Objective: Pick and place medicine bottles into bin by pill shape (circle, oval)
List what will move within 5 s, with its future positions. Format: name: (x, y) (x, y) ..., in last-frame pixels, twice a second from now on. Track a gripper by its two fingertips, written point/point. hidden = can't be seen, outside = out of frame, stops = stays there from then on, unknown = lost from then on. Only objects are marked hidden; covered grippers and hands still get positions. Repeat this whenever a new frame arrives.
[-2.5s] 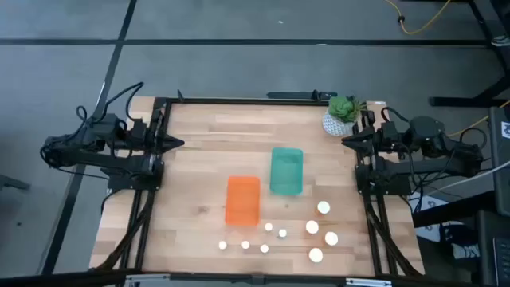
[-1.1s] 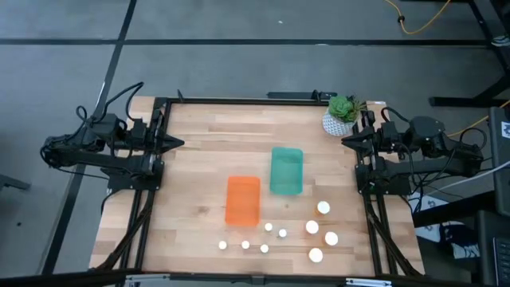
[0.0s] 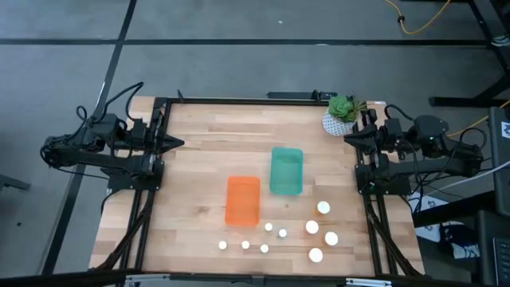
robot's left gripper: (186, 143)/(186, 143) (179, 134)/(179, 134) (176, 128)/(176, 128) (183, 129)/(183, 129) (183, 124)/(183, 125) (191, 127)/(191, 134) (210, 140)/(210, 147) (222, 171)/(221, 178) (223, 208)/(221, 215) (220, 237)/(217, 244) (224, 237)/(223, 244)
robot's right gripper: (343, 140)/(343, 138) (335, 146)/(335, 144) (333, 147)/(333, 144) (334, 144)/(334, 142) (335, 155)/(333, 149) (336, 163)/(332, 153) (337, 167)/(332, 156) stops

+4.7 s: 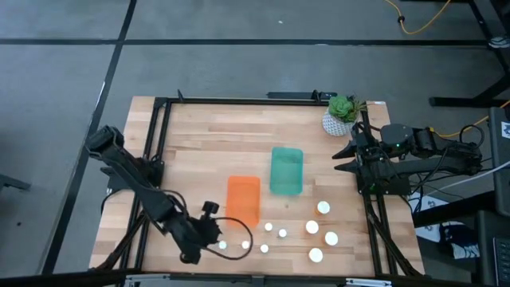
robot's left gripper: (221, 234)/(218, 241) (229, 242)/(227, 249) (226, 229)/(227, 239) (222, 227)/(222, 240) (218, 236)/(217, 249) (218, 236)/(218, 249) (220, 233)/(220, 246) stops
robot's right gripper: (334, 169)/(332, 159) (334, 169)/(332, 159) (334, 169)/(332, 159) (334, 169)/(332, 159) (334, 169)/(332, 160) (334, 170)/(333, 160) (343, 185)/(338, 178) (363, 207)/(348, 201) (327, 200)/(322, 189) (332, 202)/(334, 190) (327, 217)/(330, 207)

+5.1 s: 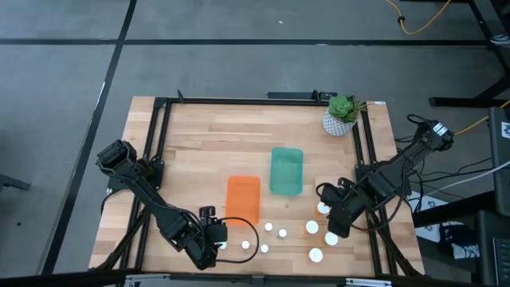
robot's right gripper: (327, 218)/(329, 208) (326, 219)/(327, 208) (324, 219)/(328, 204) (326, 217)/(332, 203) (323, 218)/(328, 203) (330, 213)/(329, 198) (325, 216)/(323, 201) (321, 215)/(319, 203) (321, 207)/(319, 195) (294, 182)/(292, 169) (288, 166)/(287, 156)

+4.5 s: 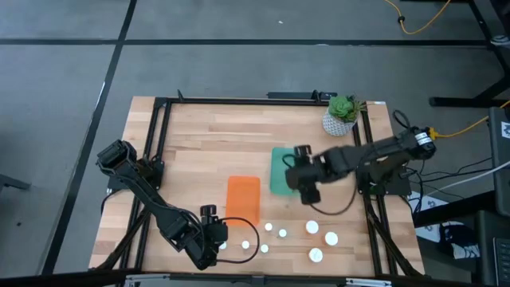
robot's right gripper: (294, 182)/(292, 169) (288, 166)/(287, 156) (287, 166)/(286, 154) (286, 164)/(285, 150) (311, 188)/(310, 172) (332, 219)/(334, 203) (341, 232)/(344, 216) (340, 232)/(343, 217) (336, 228)/(339, 213) (326, 231)/(324, 215) (320, 235)/(317, 219)

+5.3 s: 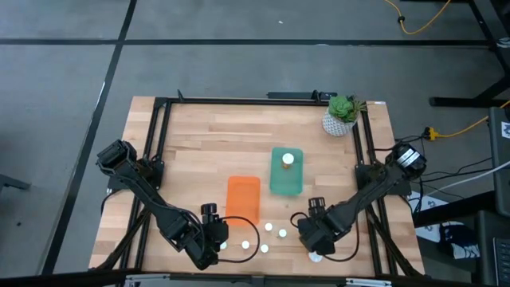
robot's right gripper: (315, 235)/(312, 219) (310, 235)/(308, 220) (312, 233)/(310, 221) (303, 214)/(299, 202) (284, 189)/(281, 177) (282, 180)/(278, 169) (278, 175)/(275, 165) (277, 177)/(276, 166) (277, 177)/(276, 164) (278, 175)/(277, 161) (308, 195)/(307, 180)

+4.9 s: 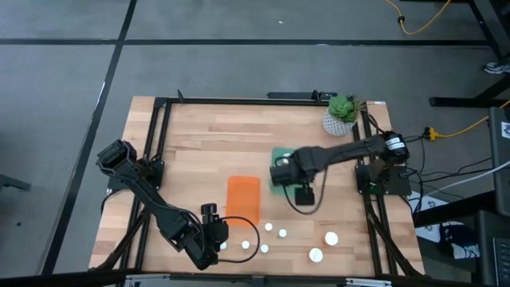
robot's left gripper: (225, 226)/(225, 239) (225, 226)/(225, 239) (229, 219)/(231, 232) (234, 210)/(236, 222) stops
robot's right gripper: (302, 190)/(302, 175) (322, 212)/(321, 195) (332, 226)/(334, 209) (340, 243)/(343, 226) (349, 250)/(357, 235) (347, 249)/(357, 236) (349, 257)/(359, 243) (347, 255)/(356, 243) (336, 249)/(344, 236) (326, 243)/(332, 229) (325, 242)/(330, 231)

